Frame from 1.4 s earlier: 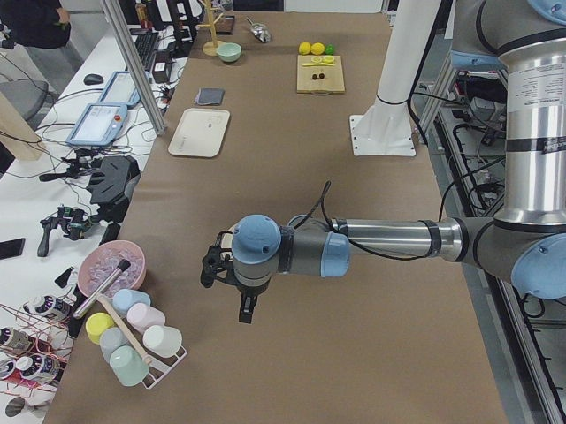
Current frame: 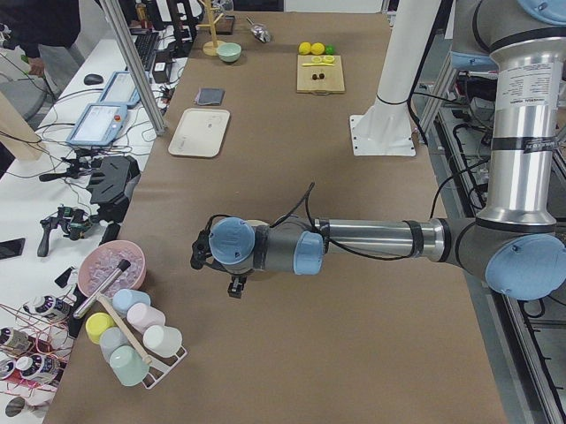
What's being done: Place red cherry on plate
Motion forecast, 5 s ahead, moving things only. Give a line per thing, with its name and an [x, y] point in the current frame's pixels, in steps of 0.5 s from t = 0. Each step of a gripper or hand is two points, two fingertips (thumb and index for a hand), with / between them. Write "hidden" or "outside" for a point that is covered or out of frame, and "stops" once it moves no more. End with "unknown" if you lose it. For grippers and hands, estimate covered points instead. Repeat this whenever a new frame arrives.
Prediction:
round cream plate: [253, 239] [253, 239] [253, 239] [253, 239] [253, 239] [253, 239] [253, 239] [256, 239] [261, 234] [252, 196] [253, 160]
human hand: [42, 73]/[34, 77] [47, 72]/[40, 76] [52, 71]/[45, 75] [56, 70]/[50, 74] stops
robot's left gripper: [240, 288]/[248, 256] [235, 276]/[246, 247] [234, 280]/[245, 253] [236, 277]/[247, 252] [238, 279]/[249, 255] [240, 284]/[251, 261] [240, 282]/[250, 263] [245, 272]/[247, 269] [245, 267]/[246, 264] [240, 232]/[241, 230] [233, 178]/[233, 177]

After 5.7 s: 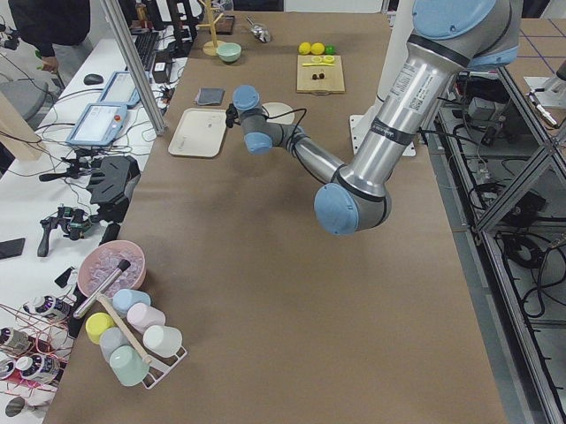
round cream plate: [273, 117] [277, 120] [280, 124] [280, 126] stops
robot's left gripper: [261, 138]/[262, 137] [274, 132]/[274, 131] [271, 138]/[271, 137] [268, 144]/[269, 143] [268, 145]/[268, 143] [258, 151]/[264, 136] [230, 173]/[239, 151] [218, 223]/[230, 198] [230, 249]/[244, 222] [236, 251]/[250, 224] [237, 252]/[250, 224]
robot's right gripper: outside outside outside outside outside outside outside outside outside [289, 11]/[287, 3] [298, 39]/[296, 29]

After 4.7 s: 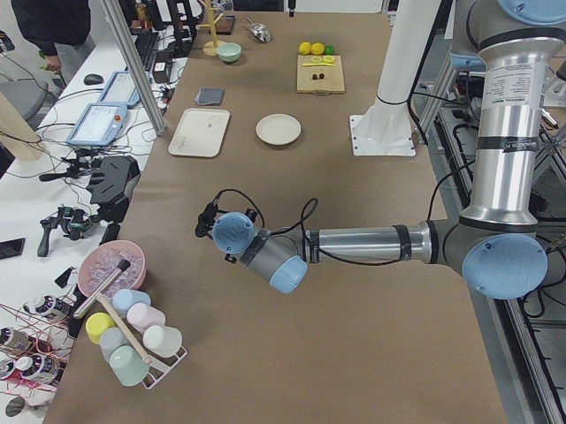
dark red cherry pair: [318, 77] [318, 77] [318, 77] [318, 77] [318, 77] [318, 77] [318, 77] [318, 77] [313, 65] [304, 46] [294, 45]
robot's right gripper: [291, 19]/[290, 11] [302, 48]/[301, 38] [310, 63]/[308, 54] [312, 68]/[310, 58] [312, 72]/[310, 62] [316, 76]/[315, 66] [318, 79]/[317, 72] [318, 79]/[318, 77] [317, 76]/[316, 75] [310, 55]/[310, 55] [293, 33]/[294, 32]

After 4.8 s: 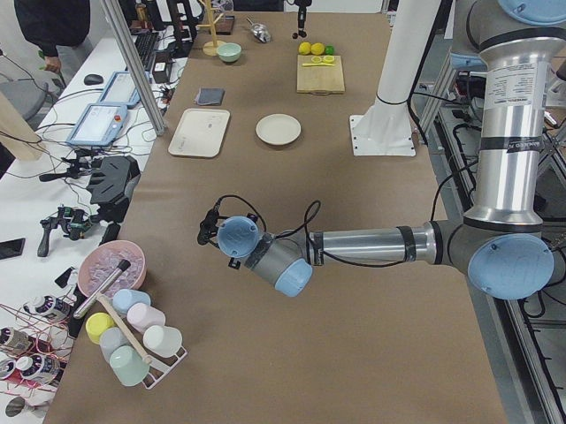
dark red cherry pair: [299, 34] [287, 61] [275, 88] [267, 111] [267, 124] [275, 123] [281, 123] [284, 124] stops
robot's left gripper: [239, 258]/[250, 229] [240, 263]/[251, 235] [245, 275]/[254, 245] [246, 280]/[254, 249] [245, 287]/[252, 256] [243, 288]/[250, 257] [243, 290]/[249, 258] [244, 291]/[250, 260] stops
robot's right gripper: [300, 38]/[300, 37] [283, 41]/[283, 40] [274, 82]/[274, 81] [265, 116]/[265, 115] [267, 128]/[267, 127] [276, 123]/[275, 121] [284, 123]/[284, 122] [286, 125]/[285, 124] [283, 128]/[283, 127] [279, 131]/[279, 123] [276, 101]/[276, 88]

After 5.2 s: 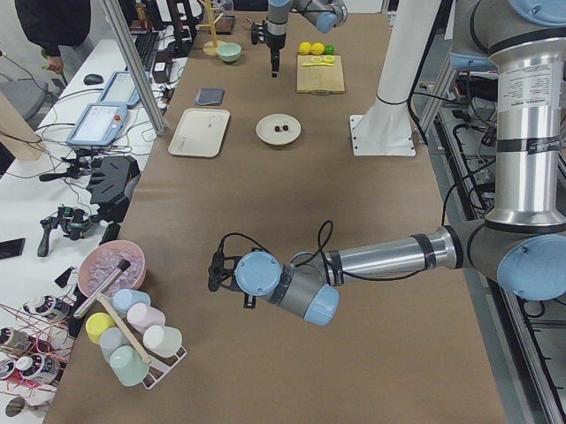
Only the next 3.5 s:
robot's left gripper: [248, 296]/[254, 264] [255, 298]/[262, 266] [258, 295]/[265, 265] [258, 296]/[266, 266] [257, 308]/[266, 279] [242, 325]/[252, 293] [234, 328]/[242, 294] [231, 332]/[239, 297]
robot's right gripper: [273, 78]/[272, 66] [265, 37]/[263, 25] [259, 23]/[256, 13] [268, 19]/[264, 12] [278, 6]/[274, 1] [280, 2]/outside outside outside

